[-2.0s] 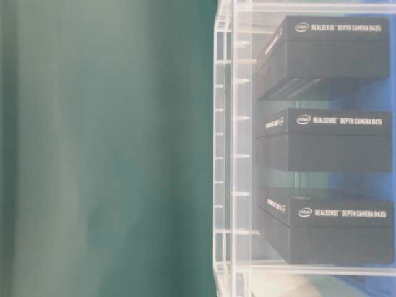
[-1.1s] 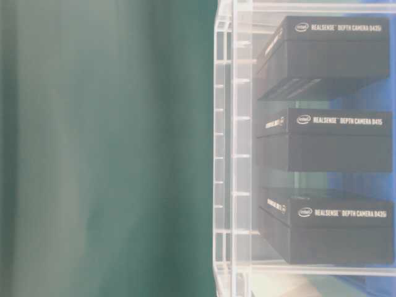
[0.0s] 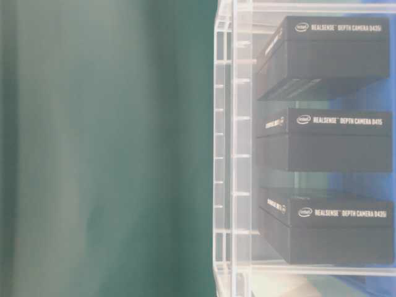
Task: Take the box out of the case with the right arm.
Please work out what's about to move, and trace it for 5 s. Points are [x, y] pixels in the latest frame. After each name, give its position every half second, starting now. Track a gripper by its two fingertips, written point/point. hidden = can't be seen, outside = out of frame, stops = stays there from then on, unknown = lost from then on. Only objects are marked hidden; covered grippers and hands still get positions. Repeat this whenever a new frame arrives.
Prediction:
robot's right gripper: outside outside outside outside outside outside outside [170, 83]/[179, 16] [168, 175]/[181, 107] [173, 180]/[185, 112] [173, 179]/[185, 112]

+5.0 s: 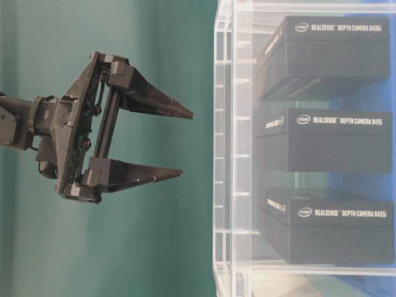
black RealSense D415 box: [325, 140] [325, 140] [325, 140] [325, 140] [326, 139] [326, 137] [325, 136] [325, 134] [297, 137] [203, 135] [116, 130]
robot's right gripper: [172, 180]/[185, 112] [172, 180]/[185, 112] [174, 180]/[187, 112] [197, 178]/[206, 109] [254, 182]/[260, 114] [281, 177]/[284, 109] [294, 175]/[295, 107] [296, 165]/[298, 113] [285, 170]/[288, 118] [168, 169]/[173, 119] [81, 160]/[89, 110]

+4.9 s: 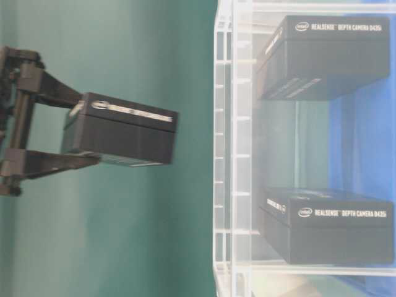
black RealSense D415 box: [120, 130] [95, 127] [94, 127] [94, 127] [95, 121] [95, 119] [95, 119] [95, 119] [91, 119] [72, 110] [106, 101]
robot's right gripper: [90, 160]/[98, 111] [66, 158]/[75, 108] [66, 158]/[74, 108] [65, 158]/[74, 108] [67, 152]/[75, 101] [67, 152]/[74, 101] [66, 152]/[74, 101] [66, 153]/[74, 101] [63, 153]/[70, 99] [50, 155]/[58, 95] outside/[7, 54]

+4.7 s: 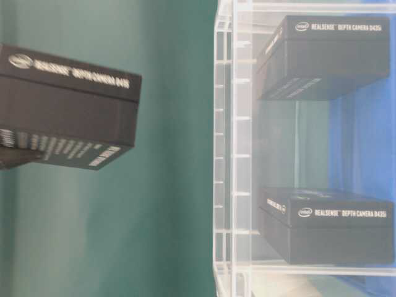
black RealSense D415 box: [65, 107] [132, 98] [198, 89] [299, 90] [365, 91] [378, 94] [384, 100] stops
robot's right gripper: [34, 154]/[44, 87] outside [41, 128]/[46, 26] [304, 167]/[310, 53] outside outside [376, 157]/[383, 11] [132, 195]/[154, 56] [120, 131]/outside outside outside

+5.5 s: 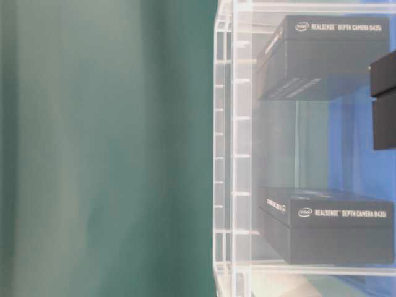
robot's right gripper: outside outside outside outside [148, 100]/[159, 32] [154, 239]/[171, 167] [165, 251]/[180, 178] [163, 255]/[179, 181] [162, 257]/[179, 182] [162, 257]/[179, 182] [167, 259]/[184, 184]

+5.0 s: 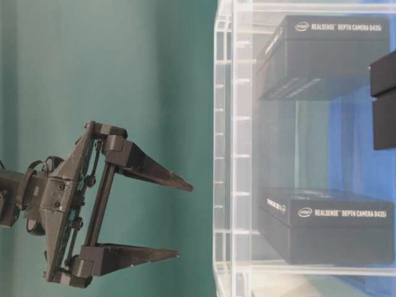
black RealSense D435i box: [328, 226] [328, 226] [328, 226] [328, 226] [328, 226] [328, 226] [328, 226] [328, 225] [325, 223] [225, 223] [122, 212]
robot's right gripper: [167, 259]/[184, 184] [171, 259]/[187, 184] [188, 259]/[201, 184] [237, 257]/[248, 183] [273, 257]/[286, 184] [284, 255]/[297, 183] [293, 256]/[305, 184] [295, 248]/[306, 193] [293, 243]/[302, 189] [209, 241]/[219, 189] [114, 231]/[126, 180]

